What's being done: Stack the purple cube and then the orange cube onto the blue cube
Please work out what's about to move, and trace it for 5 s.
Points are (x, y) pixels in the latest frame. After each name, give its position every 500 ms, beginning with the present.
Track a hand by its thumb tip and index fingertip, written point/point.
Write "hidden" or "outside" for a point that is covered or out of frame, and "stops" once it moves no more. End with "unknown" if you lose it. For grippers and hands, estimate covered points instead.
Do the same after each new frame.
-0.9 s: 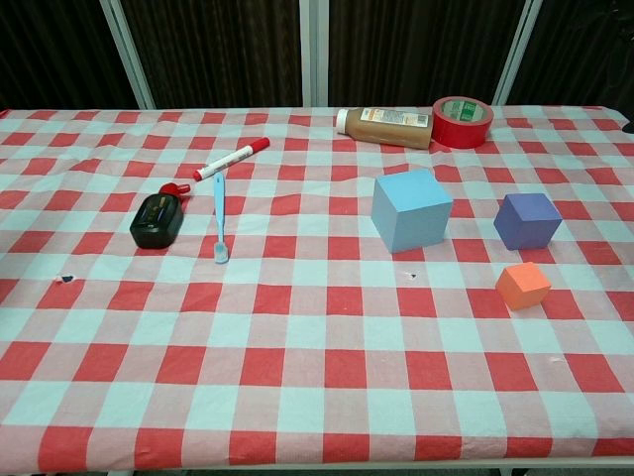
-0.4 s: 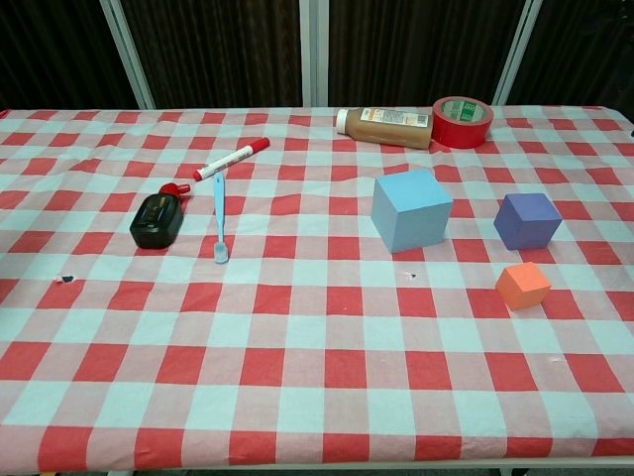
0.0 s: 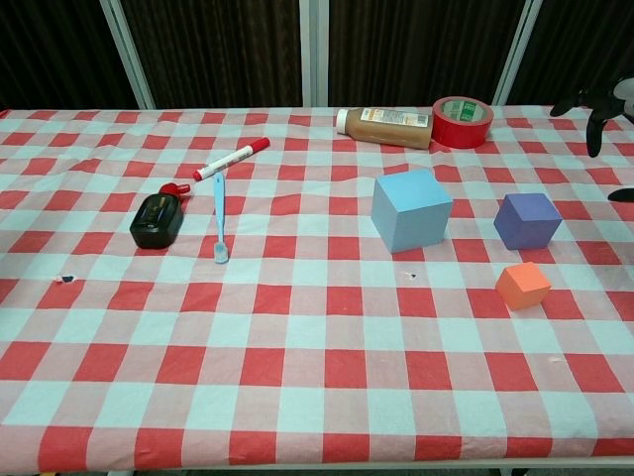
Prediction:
purple cube: (527, 221) (527, 221) (526, 219) (522, 182) (497, 143) (459, 148) (432, 167) (427, 170) stops
five-fingered robot hand: (608, 196)/(593, 157) (557, 234)/(525, 179) (540, 228)/(525, 188) (532, 191)/(523, 154) (507, 150)/(496, 111) (466, 154)/(454, 117) (437, 172)/(426, 137) (432, 176)/(415, 137) (441, 163)/(406, 111) (505, 168)/(475, 111) (578, 238)/(568, 193)

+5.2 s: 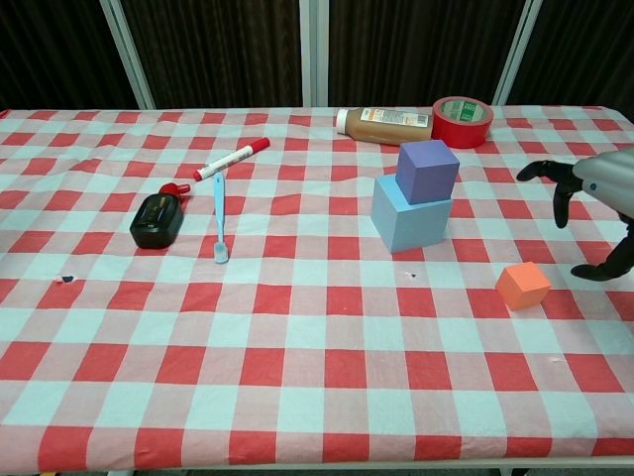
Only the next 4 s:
orange cube: (523, 286) (523, 286) (519, 284) (525, 229) (491, 130) (444, 113) (438, 131) (433, 135) (435, 138)
five-fingered robot hand: (572, 271)/(561, 227) (546, 297)/(530, 256) (521, 294)/(513, 262) (525, 238)/(524, 206) (492, 137)/(490, 105) (445, 117)/(440, 91) (438, 134)/(434, 109) (433, 138)/(429, 113) (437, 151)/(419, 119)

